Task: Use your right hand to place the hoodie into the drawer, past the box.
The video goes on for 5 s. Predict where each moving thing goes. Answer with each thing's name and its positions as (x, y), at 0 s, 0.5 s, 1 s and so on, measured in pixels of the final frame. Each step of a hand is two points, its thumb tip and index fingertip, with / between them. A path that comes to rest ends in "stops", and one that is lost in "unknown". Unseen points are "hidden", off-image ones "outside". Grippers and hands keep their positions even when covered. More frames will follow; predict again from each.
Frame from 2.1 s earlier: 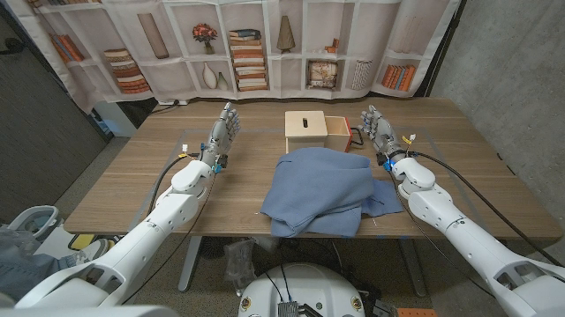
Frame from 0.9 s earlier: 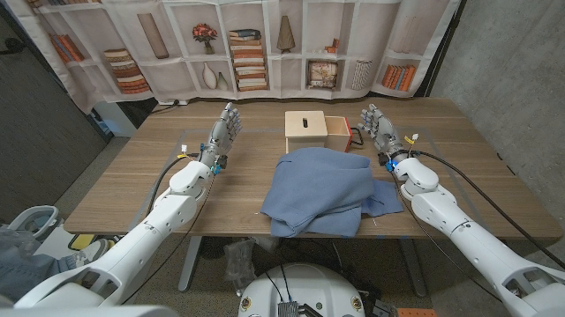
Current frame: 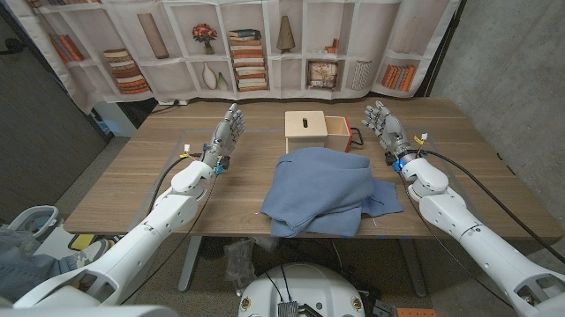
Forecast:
right hand: (388, 115)/(378, 101) (391, 114)/(380, 100) (394, 114)/(382, 99) (397, 114)/(385, 97) (399, 114)/(387, 95) (398, 115)/(386, 95) (395, 117)/(381, 95) (392, 119)/(364, 93) (388, 122)/(357, 94) (381, 122)/(351, 97) (372, 120)/(345, 100)

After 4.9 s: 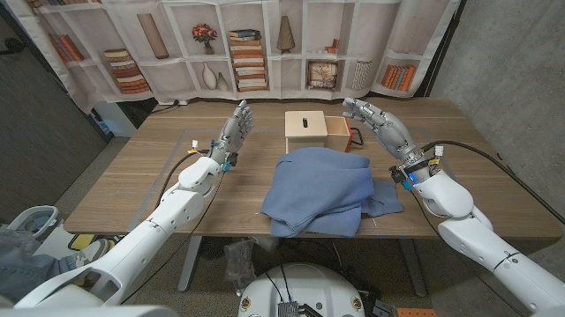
right hand: (373, 121)/(346, 100) (363, 118)/(342, 102) (355, 117)/(339, 103) (348, 118)/(336, 105) (344, 122)/(333, 108) (341, 127)/(331, 111) (338, 133)/(329, 115) (335, 136)/(327, 117) (333, 139)/(326, 118) (329, 144)/(323, 119) (325, 149)/(321, 120)

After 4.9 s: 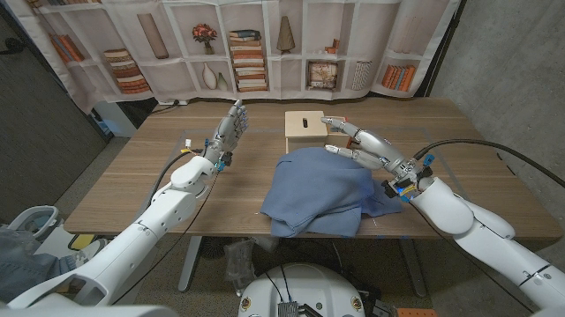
left hand: (231, 117)/(240, 100) (231, 117)/(241, 100) (232, 118)/(242, 101) (233, 119)/(243, 102) (232, 118)/(242, 101) (237, 114)/(247, 98) (244, 113)/(256, 98) (245, 115)/(257, 100) (240, 116)/(251, 100) (237, 117)/(247, 102) (235, 119)/(245, 103)
right hand: (326, 147)/(321, 119) (323, 153)/(319, 122) (320, 159)/(317, 127) (318, 164)/(314, 131) (313, 169)/(308, 136) (309, 176)/(303, 145) (310, 177)/(304, 147) (312, 177)/(307, 146) (313, 180)/(309, 147) (313, 182)/(310, 149) (314, 186)/(311, 149)

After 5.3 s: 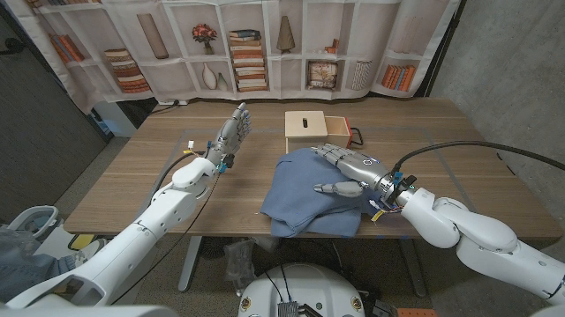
left hand: (234, 120)/(244, 103) (233, 121)/(243, 105) (232, 122)/(241, 107) (230, 125)/(240, 109) (229, 127)/(238, 110) (227, 127)/(237, 111) (225, 127)/(235, 111) stops
right hand: (314, 188)/(312, 149) (315, 193)/(312, 153) (314, 194)/(310, 156) (312, 196)/(308, 159) (311, 197)/(306, 162) (310, 198)/(305, 164) (309, 199)/(305, 166) (308, 199)/(305, 166) (308, 199)/(305, 167) stops

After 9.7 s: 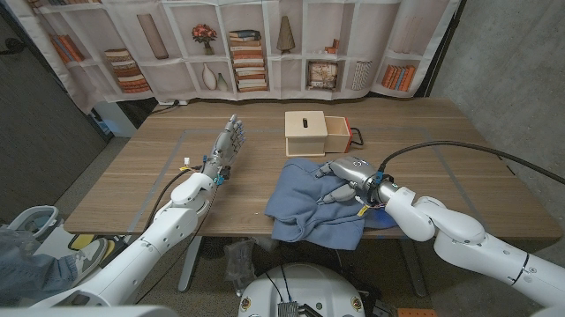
blue hoodie: (325, 202) (329, 196) (332, 194) (334, 192) (337, 189) (339, 185) (340, 182) (343, 179) (346, 176) (349, 172) (352, 169)
right hand: (318, 203)/(316, 175) (324, 190)/(319, 169) (328, 183)/(321, 164) (332, 176)/(323, 158) (334, 170)/(325, 153) (335, 165)/(326, 147) (338, 160)/(329, 142) (342, 154)/(334, 135) (346, 147)/(339, 128) (350, 140)/(344, 121) (354, 134)/(348, 114)

